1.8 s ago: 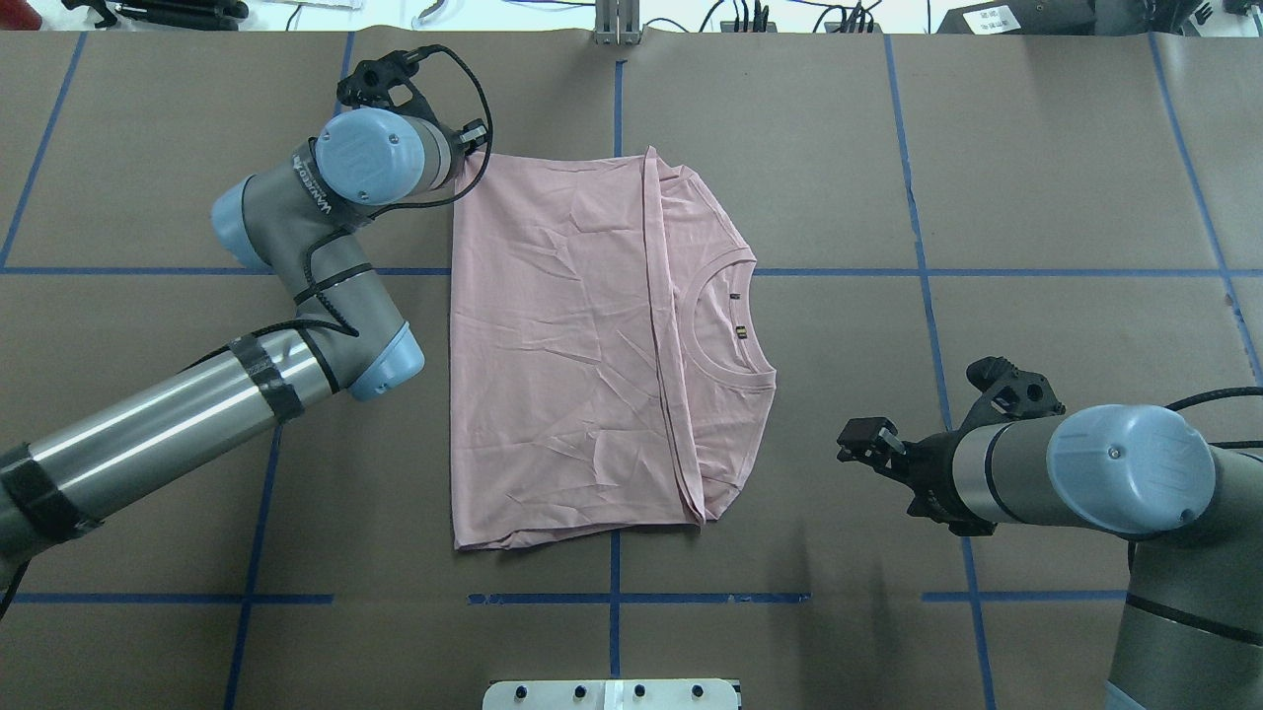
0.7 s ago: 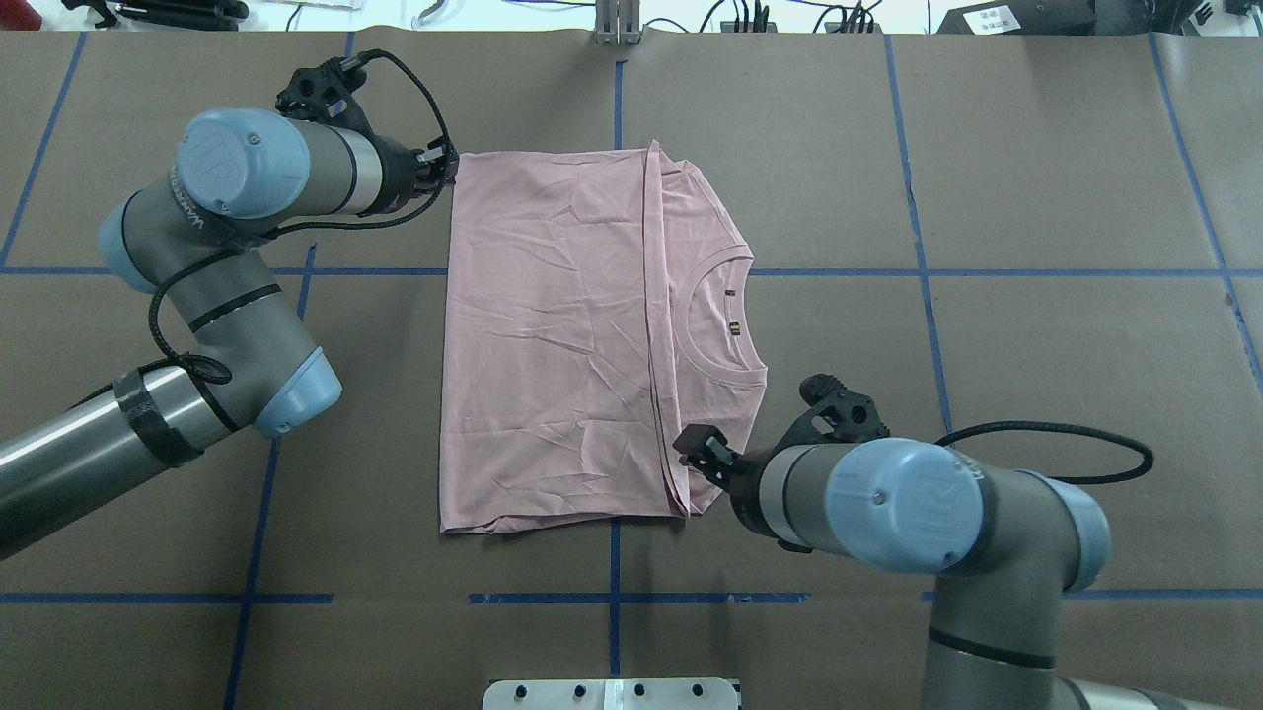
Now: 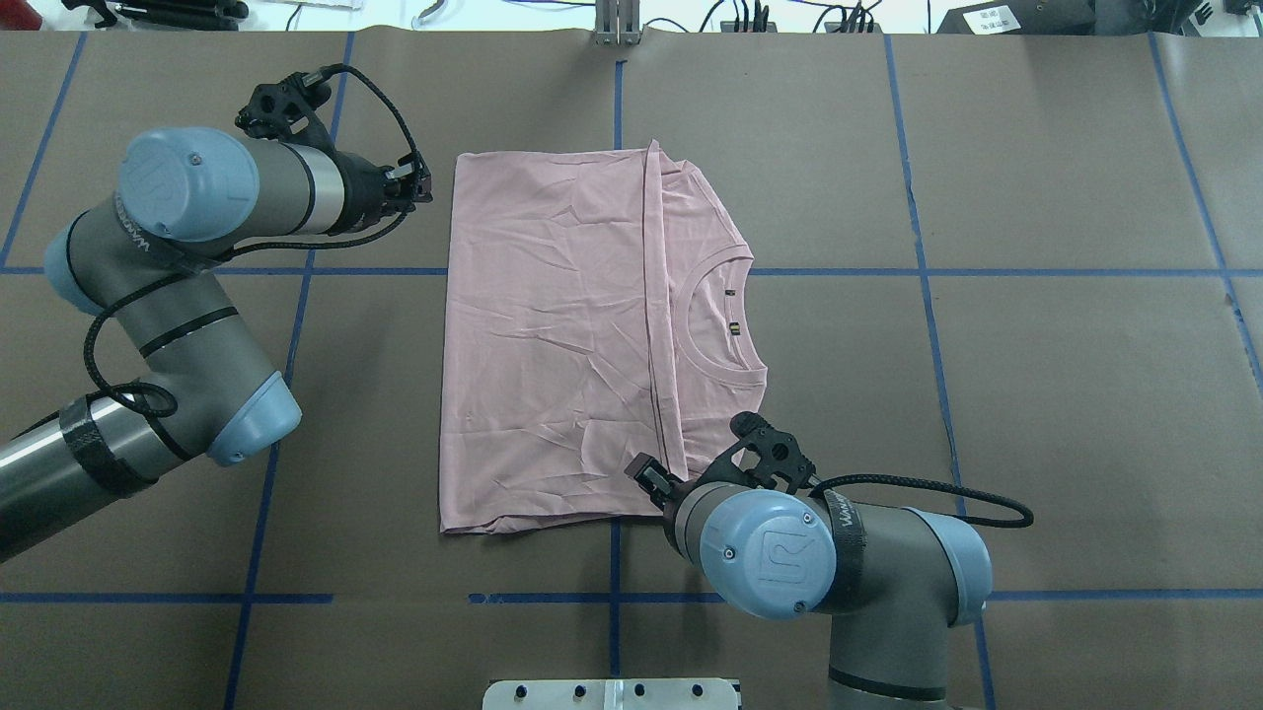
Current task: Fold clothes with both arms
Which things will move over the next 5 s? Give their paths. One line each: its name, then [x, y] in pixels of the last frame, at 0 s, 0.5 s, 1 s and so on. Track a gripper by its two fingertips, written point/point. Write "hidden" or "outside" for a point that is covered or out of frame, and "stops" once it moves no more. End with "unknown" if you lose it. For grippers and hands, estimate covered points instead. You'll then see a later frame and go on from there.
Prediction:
robot's left gripper: [414, 202]/[429, 193] [416, 207]/[432, 198] [416, 209]/[433, 200] [418, 211]/[435, 201] [419, 212]/[435, 202] [419, 212]/[436, 202] [420, 212]/[437, 202] [421, 212]/[437, 201] [431, 240]/[447, 228] [431, 392]/[452, 375] [437, 495]/[464, 476]
robot's right gripper: [650, 481]/[707, 531] [663, 482]/[715, 527] [667, 477]/[717, 520] [667, 474]/[714, 513] [670, 470]/[714, 506] [672, 471]/[716, 506] [672, 477]/[711, 508] [686, 497]/[692, 502] stops

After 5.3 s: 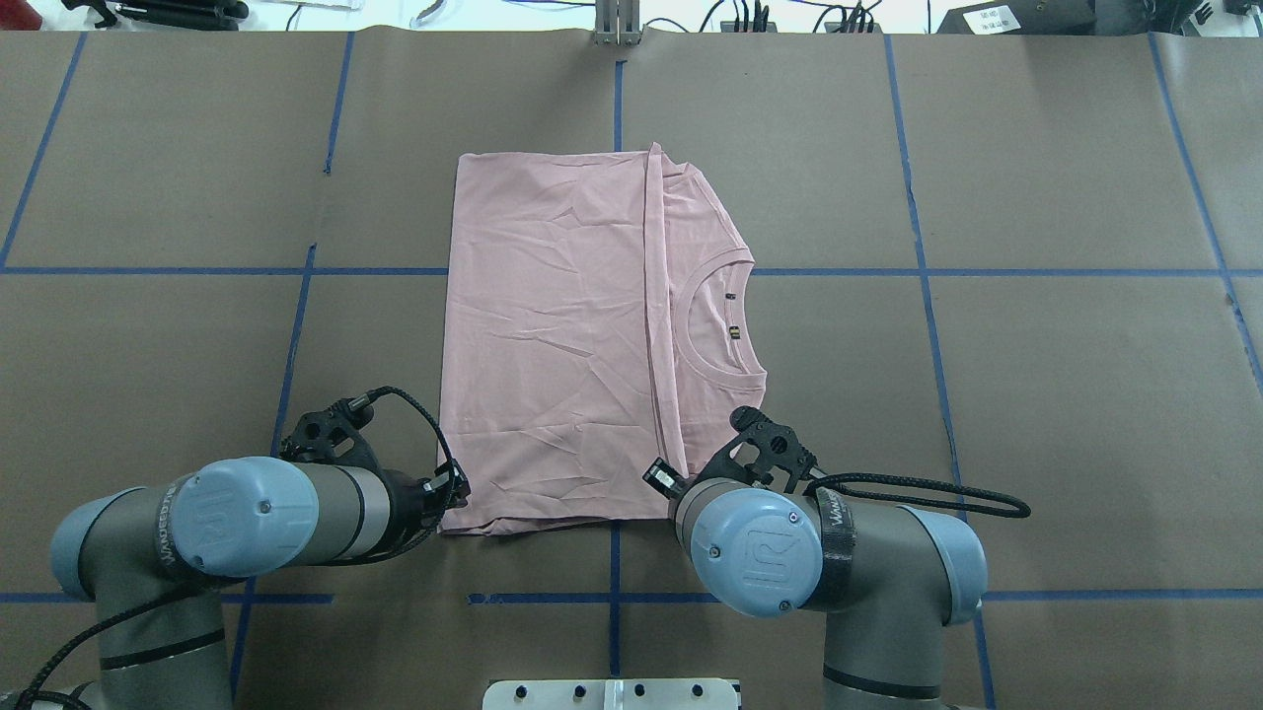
pink shirt: [590, 337] [590, 337] [590, 337] [590, 337] [599, 360] [613, 406] [623, 368] [616, 343] [610, 331] [602, 316] [602, 316]
robot's left gripper: [437, 516]/[465, 497] [437, 529]/[464, 510] [438, 530]/[462, 514] [449, 524]/[454, 520] [472, 531]/[473, 531] [490, 544]/[491, 543] [484, 389]/[485, 388] [472, 313]/[472, 313] [471, 242]/[472, 241] [434, 214]/[454, 203] [375, 202]/[404, 194]
robot's right gripper: [687, 498]/[688, 499] [687, 498]/[689, 499] [687, 498]/[689, 499] [687, 497]/[688, 498] [705, 518]/[706, 519] [740, 517]/[742, 518] [719, 350]/[720, 351] [695, 275]/[696, 276] [692, 246]/[694, 246] [684, 173]/[722, 192] [791, 153]/[855, 173]

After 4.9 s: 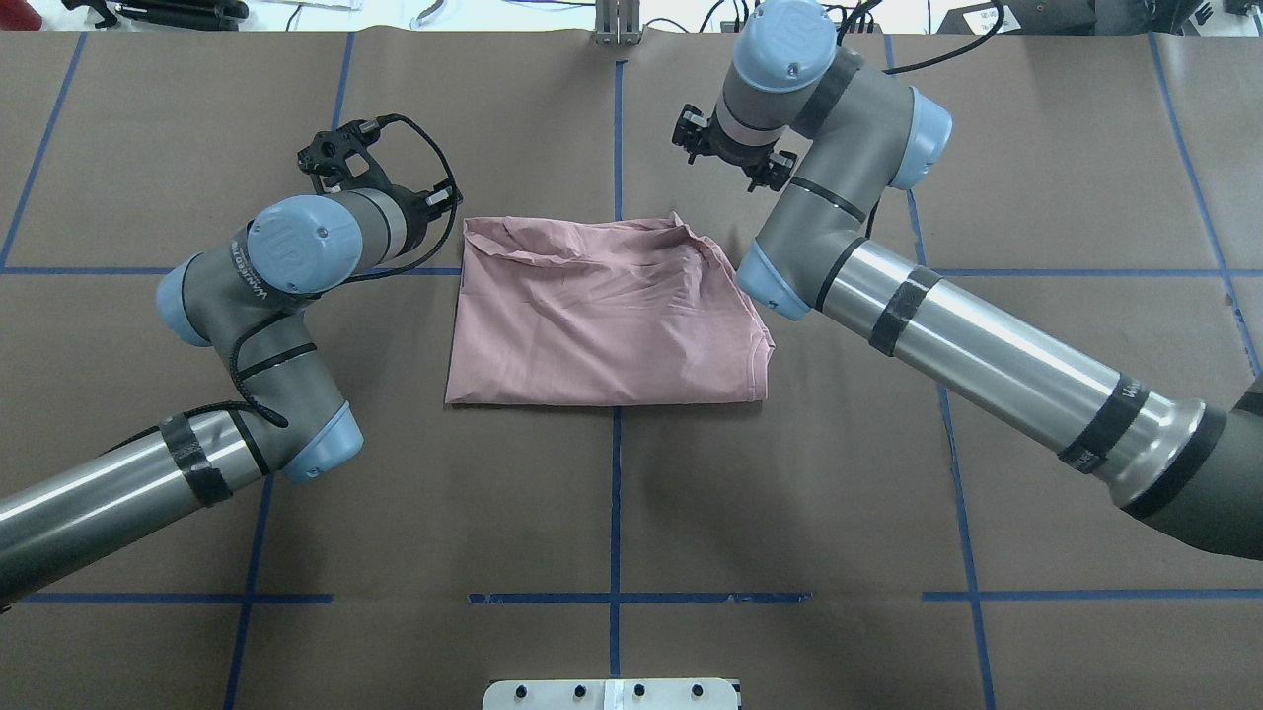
robot's left gripper: [403, 207]/[430, 196] [203, 168]/[234, 172] outside outside outside outside outside outside outside outside outside
robot's right gripper: [746, 155]/[809, 179] [1017, 124]/[1086, 130] outside outside outside outside outside outside outside outside outside

